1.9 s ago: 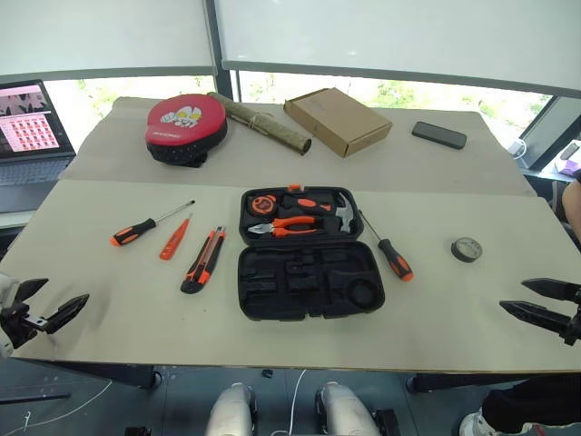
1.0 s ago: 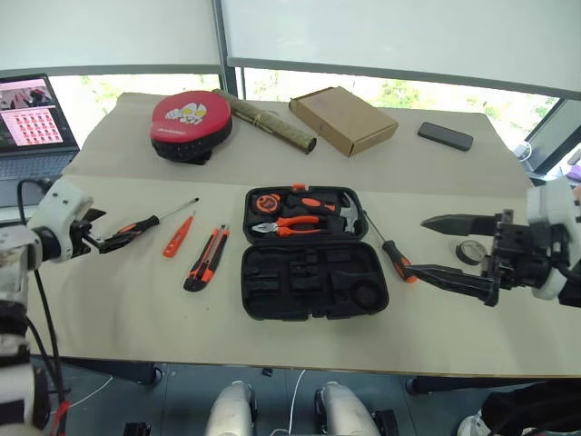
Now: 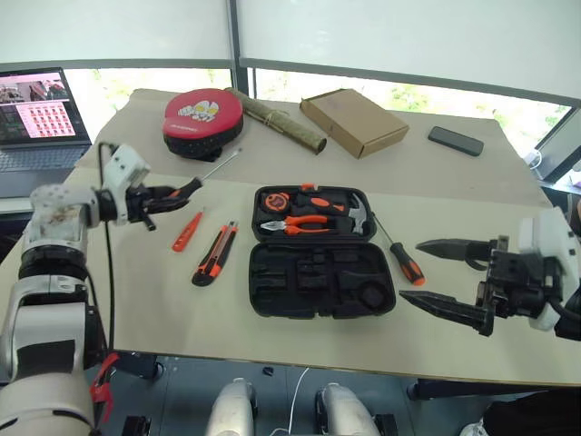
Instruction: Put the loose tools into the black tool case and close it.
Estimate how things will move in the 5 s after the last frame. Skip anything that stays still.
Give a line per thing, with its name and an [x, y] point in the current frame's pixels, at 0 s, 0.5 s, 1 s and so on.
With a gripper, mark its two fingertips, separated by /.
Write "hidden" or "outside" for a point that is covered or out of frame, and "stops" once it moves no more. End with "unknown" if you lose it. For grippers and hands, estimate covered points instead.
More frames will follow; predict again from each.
black and orange screwdriver: [200, 181] [292, 249] [301, 252] [303, 252] [304, 252] [304, 253] [302, 253] stops
black and orange screwdriver: [392, 252] [392, 252] [392, 252] [392, 252] [392, 252] [392, 252] [392, 252] [392, 252] [398, 249] [405, 241] [334, 249]
left gripper: [177, 190]/[190, 201] [280, 245]/[277, 255] [287, 248]/[282, 258] [291, 248]/[288, 256] [296, 247]/[293, 253] [297, 244]/[294, 253] [285, 230]/[283, 258] [277, 224]/[275, 267] [279, 229]/[279, 270] [272, 232]/[273, 274] [260, 244]/[258, 290]
right gripper: [416, 246]/[399, 292] [430, 254]/[409, 294] [428, 247]/[403, 286] [426, 246]/[401, 285] [424, 246]/[400, 284] [431, 248]/[405, 284] [468, 266]/[436, 291] [469, 262]/[436, 276] [426, 260]/[398, 267] [422, 254]/[407, 259] [354, 248]/[351, 264]

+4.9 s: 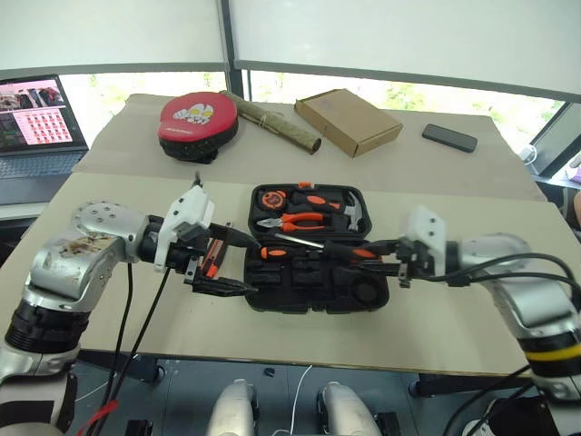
black and orange screwdriver: [334, 248] [335, 255] [333, 259] stops
orange voltage tester pen: hidden hidden hidden hidden hidden hidden [181, 234] [184, 233] [184, 233] [182, 232] [210, 243]
left gripper: [261, 245]/[258, 291] [259, 241]/[258, 286] [261, 238]/[261, 282] [263, 236]/[263, 280] [246, 238]/[251, 279] [216, 241]/[229, 278] [174, 243]/[196, 273] [136, 236]/[167, 252] [177, 221]/[196, 235] [182, 226]/[190, 234] [209, 238]/[214, 246]
right gripper: [354, 248]/[350, 263] [353, 249]/[353, 265] [350, 237]/[349, 267] [329, 242]/[329, 262] [326, 240]/[326, 252] [342, 221]/[340, 240] [353, 213]/[347, 243] [351, 223]/[339, 267] [343, 228]/[326, 273] [346, 229]/[327, 273] [354, 235]/[334, 277]

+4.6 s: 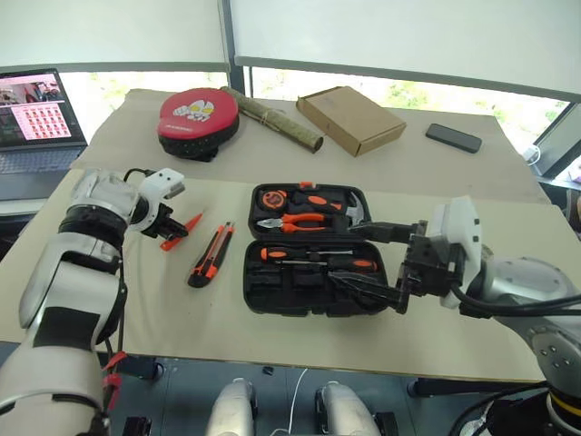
orange voltage tester pen: [182, 232] [218, 245] [254, 259] [284, 270] stops
left gripper: [181, 227]/[188, 234] [216, 240]/[220, 248] [252, 254]/[252, 262] [282, 264]/[280, 274] [278, 263]/[276, 280] [278, 261]/[276, 284] [282, 262]/[280, 275] [285, 265]/[283, 270] [284, 267]/[282, 272] [180, 262]/[198, 283] [174, 257]/[198, 278]
right gripper: [347, 229]/[328, 273] [356, 237]/[336, 278] [366, 244]/[343, 283] [375, 247]/[349, 283] [373, 244]/[347, 280] [374, 242]/[347, 276] [375, 241]/[349, 275] [377, 240]/[350, 273] [376, 241]/[350, 274] [350, 240]/[332, 277] [343, 244]/[326, 284]

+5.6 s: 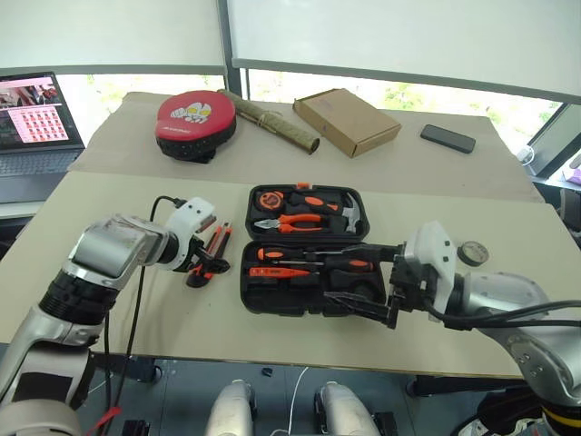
orange and black utility knife: [208, 258] [206, 251] [291, 260] [294, 286] [292, 294] [294, 294] [296, 293] stops
left gripper: [203, 251]/[229, 267] [203, 249]/[215, 259] [278, 254]/[272, 275] [280, 276]/[281, 300] [277, 283]/[283, 307] [269, 283]/[272, 298] [262, 283]/[261, 290] [266, 292]/[263, 298] [273, 254]/[271, 260] [317, 281]/[313, 285] [313, 288]/[310, 292]
right gripper: [341, 250]/[323, 293] [352, 255]/[334, 297] [369, 270]/[349, 308] [373, 267]/[350, 305] [373, 265]/[349, 303] [374, 264]/[350, 301] [376, 263]/[351, 298] stops

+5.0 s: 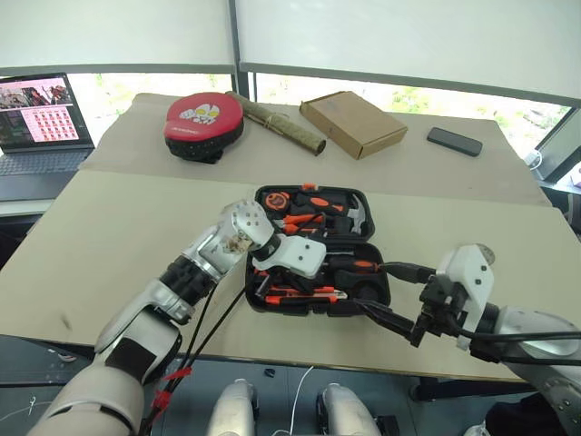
black tool case: [313, 253] [313, 253] [313, 253] [313, 253] [313, 253] [313, 253] [313, 253] [314, 254] [315, 254] [314, 257] [316, 286]
black and orange screwdriver: [300, 253] [300, 253] [300, 253] [300, 253] [300, 253] [300, 253] [300, 253] [300, 253] [301, 253] [300, 256] [300, 286]
black and orange screwdriver: [332, 263] [332, 263] [332, 263] [332, 263] [332, 263] [332, 263] [332, 263] [333, 263] [334, 264] [333, 268] [337, 299]
orange voltage tester pen: [281, 272] [281, 272] [281, 272] [281, 272] [281, 272] [281, 272] [281, 272] [282, 272] [283, 272] [281, 273] [281, 306]
orange and black utility knife: [299, 295] [299, 295] [299, 295] [299, 295] [299, 295] [299, 295] [299, 295] [299, 295] [299, 296] [294, 298] [297, 334]
roll of black electrical tape: [474, 253] [474, 253] [474, 253] [474, 253] [473, 254] [395, 265] [371, 285] [369, 294] [369, 295] [366, 301] [377, 335]
left gripper: [313, 288]/[310, 292] [316, 253]/[313, 259] [300, 223]/[292, 268] [304, 229]/[296, 277] [302, 228]/[293, 276] [290, 258]/[278, 307] [285, 261]/[273, 310] [276, 262]/[265, 302] [260, 260]/[254, 281] [242, 260]/[241, 265] [241, 301]/[239, 307]
right gripper: [379, 266]/[353, 300] [427, 272]/[396, 302] [531, 283]/[490, 300] [486, 247]/[453, 263] [478, 249]/[455, 260] [392, 270]/[382, 281] [362, 282]/[353, 304] [363, 280]/[357, 310] [375, 272]/[373, 289] [384, 273]/[384, 280] [394, 305]/[394, 312]

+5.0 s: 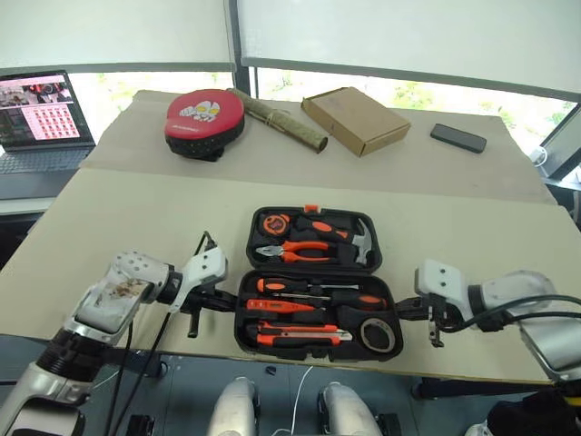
black tool case: [316, 286] [314, 285] [311, 287] [313, 287] [318, 269] [320, 262] [313, 293] [314, 294] [310, 282] stops
black and orange screwdriver: [300, 286] [299, 285] [296, 286] [298, 286] [302, 275] [301, 266] hidden hidden hidden hidden hidden
black and orange screwdriver: [337, 299] [335, 299] [332, 300] [334, 300] [337, 290] [334, 282] hidden hidden hidden hidden hidden
orange voltage tester pen: [281, 306] [280, 307] [277, 309] [279, 310] [283, 296] [281, 283] hidden hidden hidden hidden hidden
orange and black utility knife: [297, 334] [295, 335] [292, 338] [294, 338] [298, 324] [291, 311] hidden hidden hidden hidden hidden
roll of black electrical tape: [377, 335] [371, 334] [370, 336] [372, 336] [373, 326] [365, 321] hidden hidden hidden hidden hidden
left gripper: [241, 301]/[239, 307] [215, 249]/[227, 262] [255, 235]/[261, 242] [249, 238]/[251, 243] [254, 228]/[255, 234] [251, 224]/[251, 231] [172, 219]/[202, 244] [260, 227]/[261, 234] [249, 262]/[248, 268] [303, 268]/[300, 273] [308, 270]/[305, 275]
right gripper: [394, 305]/[394, 312] [418, 243]/[403, 258] [367, 244]/[360, 249] [374, 244]/[369, 249] [386, 239]/[381, 244] [399, 249]/[393, 254] [412, 329]/[402, 354] [367, 352]/[365, 357] [388, 273]/[386, 278] [370, 327]/[369, 332] [344, 328]/[343, 332]

